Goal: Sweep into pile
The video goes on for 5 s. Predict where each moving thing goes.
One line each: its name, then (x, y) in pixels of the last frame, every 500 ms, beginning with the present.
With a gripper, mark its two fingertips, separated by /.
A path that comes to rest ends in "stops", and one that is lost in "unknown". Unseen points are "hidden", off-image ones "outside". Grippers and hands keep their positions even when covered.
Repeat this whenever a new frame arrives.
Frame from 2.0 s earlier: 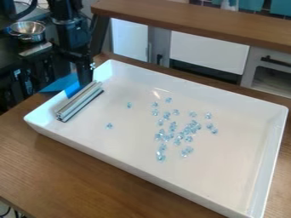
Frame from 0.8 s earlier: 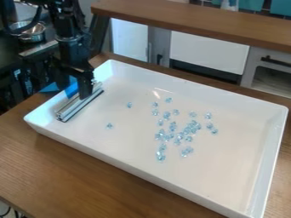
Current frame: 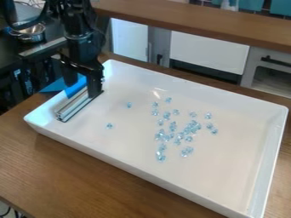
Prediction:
silver aluminum bar: (79, 101) (79, 101) (80, 101) (81, 103) (89, 108) (108, 118) (137, 132) (168, 150) (196, 167) (166, 131) (135, 95)
blue crystal beads: (176, 129) (176, 129) (176, 129) (176, 129) (176, 129) (177, 129) (179, 130) (191, 140) (207, 155) (209, 158) (210, 160)
black robot gripper: (70, 86)/(94, 97) (70, 87)/(94, 99) (69, 91)/(90, 102) (69, 98)/(83, 106) (77, 105)/(88, 112) (99, 114)/(110, 121) (129, 127)/(142, 134) (159, 144)/(172, 154) (185, 162)/(197, 174) (154, 127)/(166, 136) (123, 93)/(135, 99)

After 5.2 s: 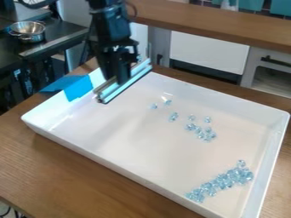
silver aluminum bar: (123, 81) (116, 92) (129, 107) (137, 111) (159, 116) (177, 121) (186, 125) (195, 130) (206, 142) (216, 164) (188, 136)
blue crystal beads: (211, 162) (211, 162) (211, 162) (212, 161) (215, 160) (217, 159) (218, 162) (219, 165) (219, 172) (219, 186) (217, 191)
white rectangular tray: (166, 135) (166, 135) (166, 135) (166, 134) (167, 133) (168, 133) (167, 134) (166, 135) (164, 137) (162, 140) (161, 141)
black robot gripper: (110, 80)/(123, 84) (105, 89)/(118, 92) (118, 105)/(131, 109) (129, 108)/(142, 112) (150, 112)/(163, 117) (169, 116)/(182, 122) (177, 121)/(188, 127) (184, 125)/(195, 132) (193, 137)/(203, 146) (201, 157)/(212, 169) (173, 130)/(184, 139)

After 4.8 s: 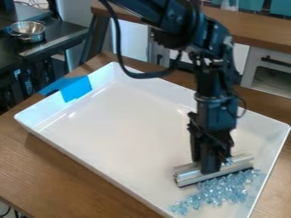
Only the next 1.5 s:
silver aluminum bar: (214, 169) (151, 97) (109, 87) (92, 103)
black robot gripper: (198, 162)/(210, 173) (136, 93)/(147, 99) (95, 85)/(106, 90) (81, 99)/(92, 105)

